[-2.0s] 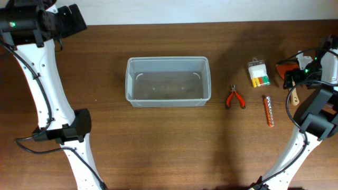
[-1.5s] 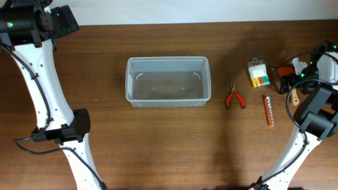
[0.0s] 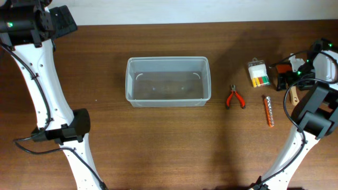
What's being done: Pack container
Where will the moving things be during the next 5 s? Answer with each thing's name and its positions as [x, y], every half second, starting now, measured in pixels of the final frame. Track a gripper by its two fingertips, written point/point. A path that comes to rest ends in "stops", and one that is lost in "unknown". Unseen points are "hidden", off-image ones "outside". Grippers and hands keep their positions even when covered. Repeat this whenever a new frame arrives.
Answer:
robot's right gripper: [278, 90]/[299, 89] [278, 90]/[300, 89] [280, 89]/[297, 89] [281, 91]/[296, 90] [285, 92]/[298, 92] [286, 92]/[297, 93] [287, 92]/[295, 92] [287, 91]/[293, 91] stops

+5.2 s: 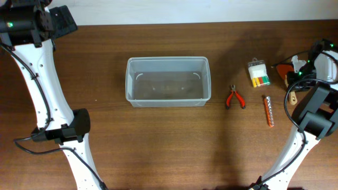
orange scraper with wooden handle: [288, 81] [291, 72] [282, 59] [255, 43] [206, 47] [173, 62] [165, 65] [165, 71] [168, 77] [171, 84] [174, 90]
robot's right gripper: [289, 91]/[291, 91] [294, 82]/[297, 82] [283, 71]/[286, 71] [259, 52]/[262, 51] [212, 58]/[215, 56] [183, 70]/[185, 68] [176, 73]/[178, 70] [176, 77]/[178, 74] [178, 88]/[179, 85] [179, 88]/[180, 85] [178, 90]/[182, 81]

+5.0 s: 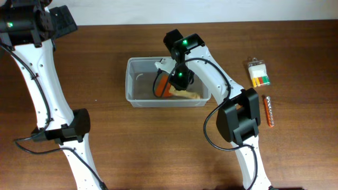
robot's right gripper: [178, 90]/[182, 81] [175, 79]/[183, 65] [223, 37]/[252, 25] [257, 73]/[285, 72] [255, 76]/[280, 73] [256, 64]/[281, 61] [247, 67]/[270, 64] [250, 71]/[272, 66] [250, 69]/[272, 64] [248, 72]/[269, 67] [248, 71]/[269, 65]

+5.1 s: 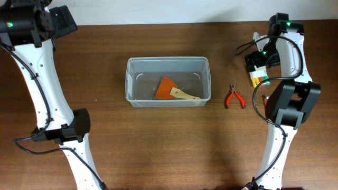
robot's right gripper: [248, 71]/[269, 65] [246, 74]/[267, 69] stops

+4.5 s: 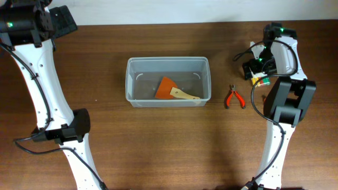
clear pack of colored bits: [259, 73] [259, 73] [258, 73] [259, 72] [262, 63] [252, 44] [208, 47] [185, 59] [179, 75] [179, 86] [178, 91]
robot's right gripper: [246, 79]/[267, 74] [246, 77]/[267, 72] [249, 75]/[264, 72] [250, 75]/[264, 72] [254, 64]/[268, 61] [242, 43]/[256, 39] [199, 49]/[212, 40] [168, 62]/[179, 50] [172, 82]/[182, 72] [172, 92]/[182, 81] [171, 98]/[184, 84]

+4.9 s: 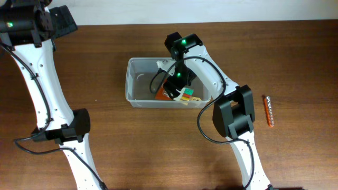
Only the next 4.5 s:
robot's right gripper: [171, 98]/[183, 85] [173, 61]/[192, 44] [263, 58]/[294, 54] [267, 86]/[294, 87] [259, 112]/[283, 110] [261, 110]/[284, 110] [258, 110]/[281, 110] stops

